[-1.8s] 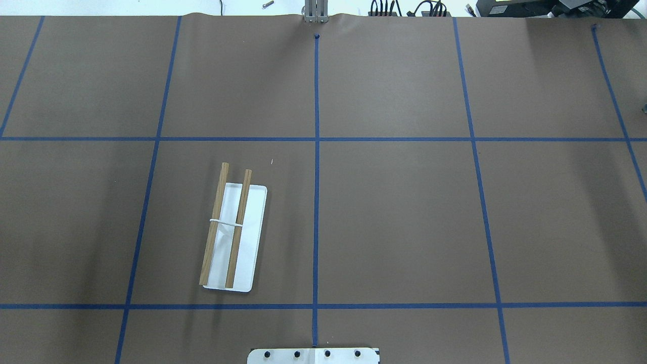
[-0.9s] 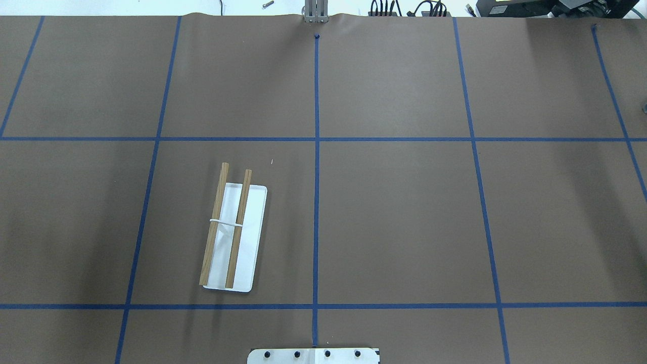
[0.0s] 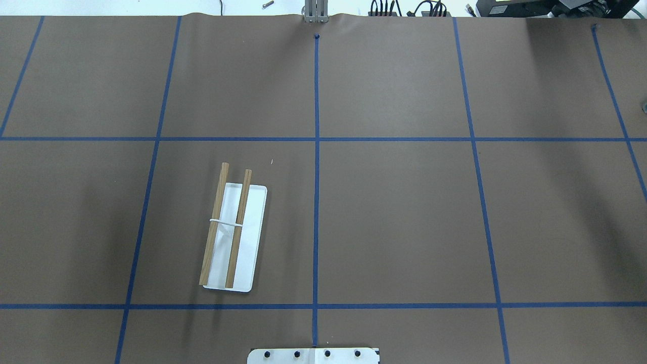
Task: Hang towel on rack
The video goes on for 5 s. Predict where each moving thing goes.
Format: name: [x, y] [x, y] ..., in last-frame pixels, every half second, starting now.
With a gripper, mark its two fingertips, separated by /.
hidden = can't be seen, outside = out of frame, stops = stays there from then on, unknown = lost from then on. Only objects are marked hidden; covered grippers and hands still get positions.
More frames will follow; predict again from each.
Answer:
blue and grey towel: hidden hidden hidden hidden hidden hidden hidden [643, 75] [614, 68] [565, 63] [481, 70]
robot's left gripper: outside outside outside outside outside outside outside outside outside [25, 47]/[56, 59] [140, 69]/[167, 53]
robot's right gripper: outside outside [646, 112]/outside [644, 116]/outside [644, 117]/outside outside outside outside [637, 49]/[638, 49] [578, 41]/[579, 41] [502, 45]/[502, 45]

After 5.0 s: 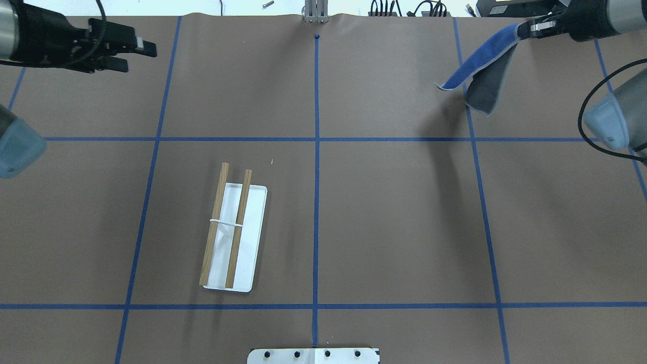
blue and grey towel: [485, 69] [431, 89] [377, 114] [349, 135] [322, 157] [322, 156] [325, 152] [333, 141] [338, 135] [338, 128] [337, 123]
robot's left gripper: [132, 67]/[159, 53] [236, 100]/[266, 72] [274, 116]/[308, 87] [298, 133]/[333, 103] [307, 138]/[337, 110] [308, 138]/[334, 114] [303, 142]/[334, 112] [303, 147]/[334, 112] [312, 147]/[339, 110] [326, 139]/[342, 115] [334, 120]/[335, 118]
robot's right gripper: [506, 44]/[507, 44] [448, 63]/[448, 63] [392, 91]/[393, 91] [348, 122]/[349, 121] [333, 136]/[333, 136] [330, 136]/[331, 136] [333, 131]/[334, 131] [340, 117]/[341, 117] [340, 109]/[341, 109] stops

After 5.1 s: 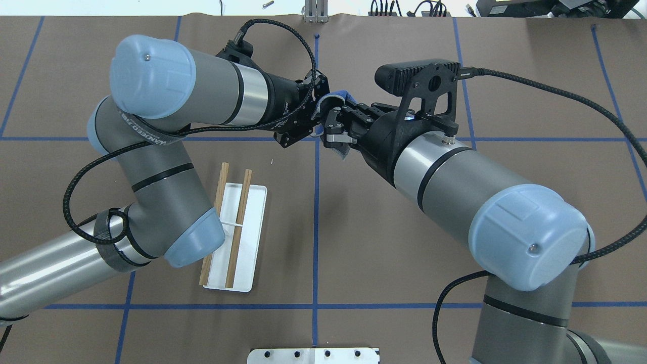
blue and grey towel: [336, 121] [324, 111] [301, 122] [257, 154] [227, 177] [223, 186] [233, 185] stops
robot's left gripper: [333, 117]/[334, 116] [320, 98]/[321, 97] [292, 103]/[293, 102] [259, 140]/[260, 139] [221, 171]/[222, 171] [209, 179]/[210, 179] [189, 166]/[212, 175] [132, 118]/[163, 133] [27, 71]/[63, 92] outside outside
robot's right gripper: [334, 113]/[341, 111] [319, 139]/[359, 135] [375, 131]/[421, 127] [459, 101]/[500, 90] [545, 87]/[581, 69] [594, 81]/[629, 64] [610, 87]/[646, 71] outside outside outside outside

